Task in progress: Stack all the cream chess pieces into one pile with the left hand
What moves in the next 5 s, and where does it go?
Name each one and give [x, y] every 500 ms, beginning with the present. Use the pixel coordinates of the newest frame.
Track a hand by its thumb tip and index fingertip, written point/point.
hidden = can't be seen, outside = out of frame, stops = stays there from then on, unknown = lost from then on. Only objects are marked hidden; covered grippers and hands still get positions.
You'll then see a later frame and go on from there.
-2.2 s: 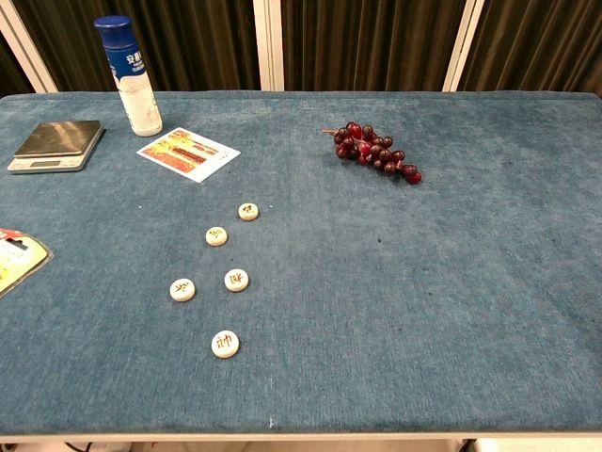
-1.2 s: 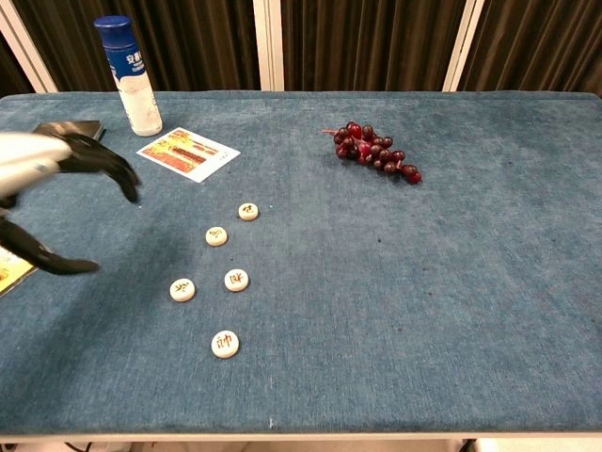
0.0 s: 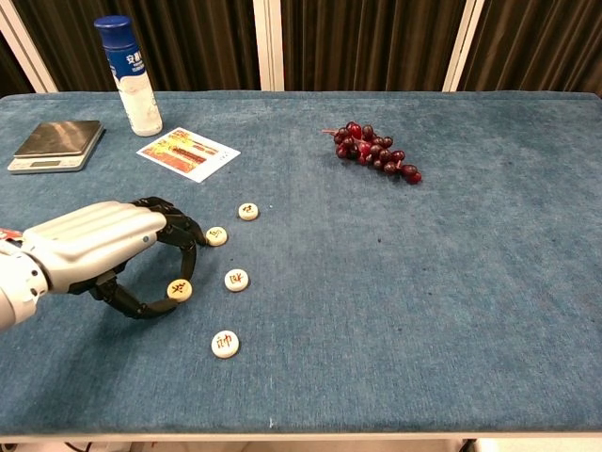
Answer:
cream chess piece with black character: [180, 290] [196, 238] [210, 221] [214, 227] stops
left robot hand: [174, 302]/[186, 278] [193, 250]/[201, 225] [207, 232]/[214, 210] [211, 237]/[217, 217] [210, 239]/[216, 218] [209, 240]/[215, 219] [210, 240]/[217, 219] [221, 230]/[232, 204] [244, 215]/[254, 189] [250, 220]/[256, 198] [248, 218]/[252, 198]

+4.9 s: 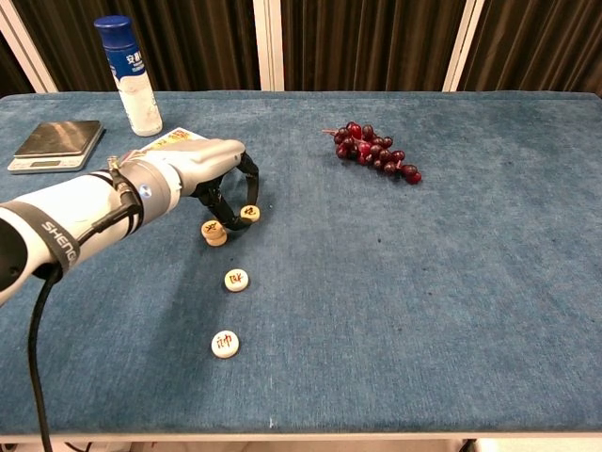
cream chess piece with black character: [250, 214] [247, 189] [217, 215] [219, 220] [216, 221] [213, 224] [213, 224] [213, 224] hidden hidden [213, 224]
cream chess piece with red character: [236, 280] [236, 280] [236, 280] [236, 280] [236, 280] [236, 280] [236, 280] [236, 280] [236, 280] [235, 281] [234, 246]
left robot hand: [248, 223]/[252, 203] [245, 200]/[249, 178] [215, 225]/[219, 205] [218, 229]/[220, 209] [215, 231]/[217, 211] [212, 233]/[214, 212] [220, 243]/[226, 219] [234, 261]/[247, 232] [235, 288]/[249, 259] [233, 296]/[245, 271] [233, 260]/[244, 234]

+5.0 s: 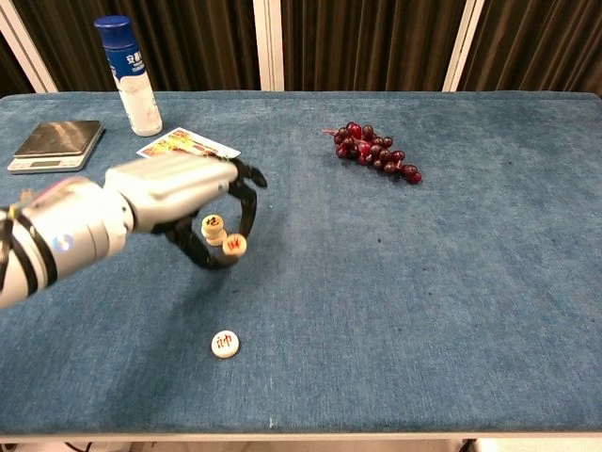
cream chess piece with red character: [234, 246] [226, 216] [218, 217] [215, 215] [213, 219] [213, 219] [213, 219] hidden [213, 219] stops
cream chess piece with red character: [225, 344] [225, 344] [225, 344] [225, 344] [225, 344] [225, 344] [225, 344] [225, 344] [225, 344] [224, 346] [223, 313]
left robot hand: [233, 260]/[244, 234] [228, 228]/[232, 206] [221, 227]/[223, 207] [218, 225]/[221, 205] [213, 226]/[220, 205] [213, 229]/[221, 205] [214, 269]/[230, 237] [207, 346]/[233, 305] [208, 360]/[234, 319] [209, 362]/[232, 328] [211, 326]/[226, 297]

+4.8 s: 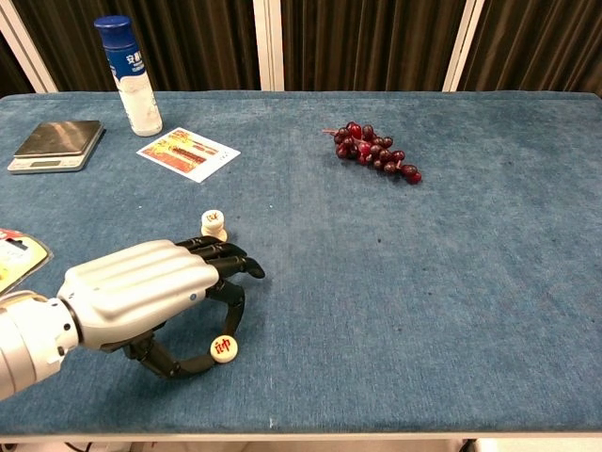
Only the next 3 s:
cream chess piece with red character: [224, 348] [221, 260] [214, 218] [209, 208] [207, 210] stops
left robot hand: [212, 361]/[229, 333] [210, 273]/[223, 243] [206, 228]/[214, 205] [201, 218]/[207, 197] [200, 219]/[205, 198] [197, 218]/[206, 194] [193, 204]/[209, 169]

